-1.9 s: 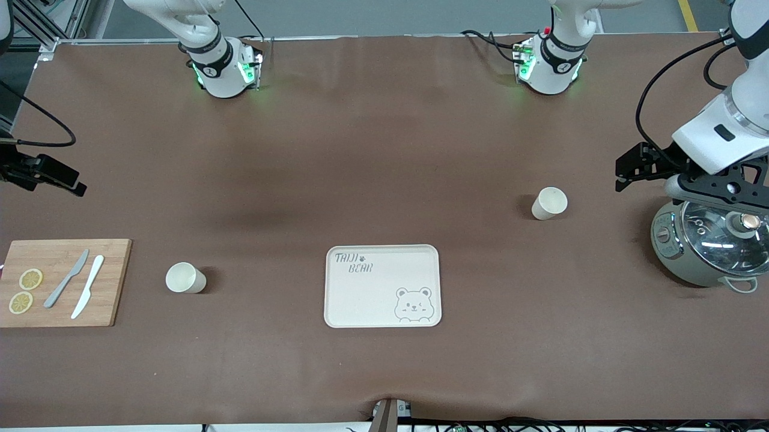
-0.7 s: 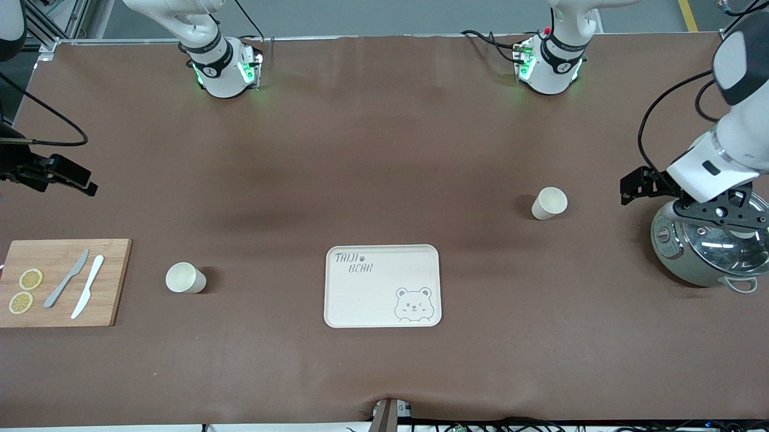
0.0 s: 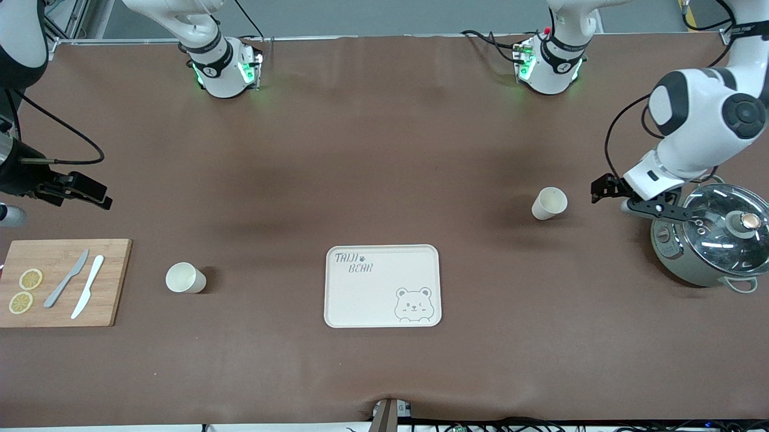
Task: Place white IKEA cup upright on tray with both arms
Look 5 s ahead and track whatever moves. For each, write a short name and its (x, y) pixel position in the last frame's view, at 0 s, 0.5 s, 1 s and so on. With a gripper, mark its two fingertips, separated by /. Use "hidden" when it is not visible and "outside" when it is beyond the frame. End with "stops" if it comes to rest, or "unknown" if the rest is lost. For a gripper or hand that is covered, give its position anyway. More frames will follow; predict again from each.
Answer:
white cup: (549, 203) (549, 203) (549, 203) (549, 203) (549, 203) (549, 203) (544, 209) (537, 219) (521, 230) (481, 242) (441, 254)
robot's left gripper: (592, 201)/(627, 209) (553, 211)/(585, 216) (548, 211)/(579, 216) (548, 209)/(579, 214) (548, 203)/(579, 207) (543, 203)/(573, 208) (547, 209)/(561, 212) (558, 225)/(559, 225) (516, 235)/(517, 235) (452, 243)/(453, 243) (426, 259)/(428, 258)
robot's right gripper: (65, 202)/(109, 205) (92, 215)/(137, 215) (112, 248)/(153, 248) (100, 276)/(138, 272) (123, 290)/(159, 286) (131, 289)/(165, 285) (142, 286)/(175, 280) (148, 286)/(180, 280) (149, 286)/(181, 280) (161, 285)/(178, 282) (171, 284)/(172, 284)

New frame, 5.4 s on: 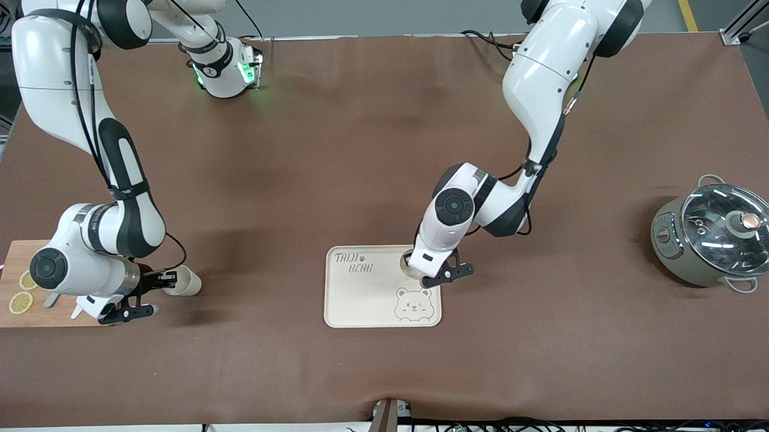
white cup: (181, 281) (189, 283) (217, 285) (265, 278) (315, 273) (326, 273) (337, 274) (347, 276) stops
robot's left gripper: (421, 264)/(423, 263) (421, 267)/(422, 266) (415, 273)/(430, 268) (414, 272)/(445, 261) (490, 271)/(529, 266) (598, 262)/(641, 264) (641, 225)/(689, 231) (664, 201)/(716, 206) (671, 190)/(726, 195) stops
robot's right gripper: (171, 284)/(172, 284) (174, 289)/(175, 288) (205, 284)/(206, 284) (254, 275)/(255, 276) (313, 267)/(314, 267) (339, 265)/(340, 266) (335, 271)/(336, 271) (338, 275)/(339, 275) (342, 275)/(343, 276) (339, 275)/(346, 277) (324, 270)/(354, 281)

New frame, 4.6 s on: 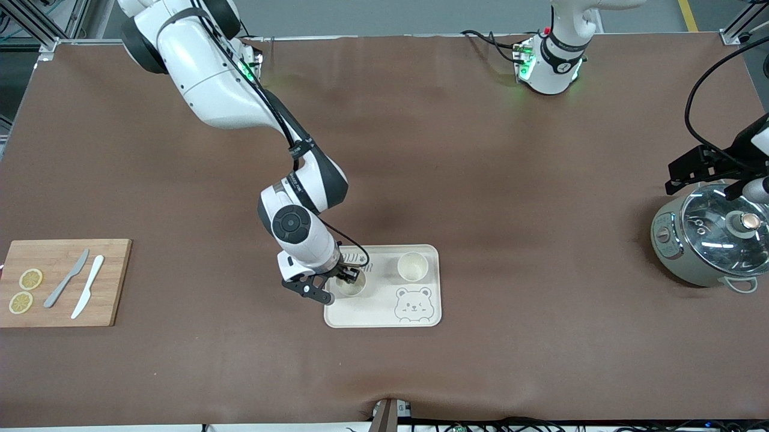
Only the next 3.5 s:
robot's right gripper: (335, 274)/(349, 279) (318, 262)/(351, 273) (282, 197)/(322, 208) (190, 148)/(233, 154) (35, 136)/(80, 138) (42, 138)/(88, 139) (18, 137)/(68, 137) (21, 148)/(71, 147)

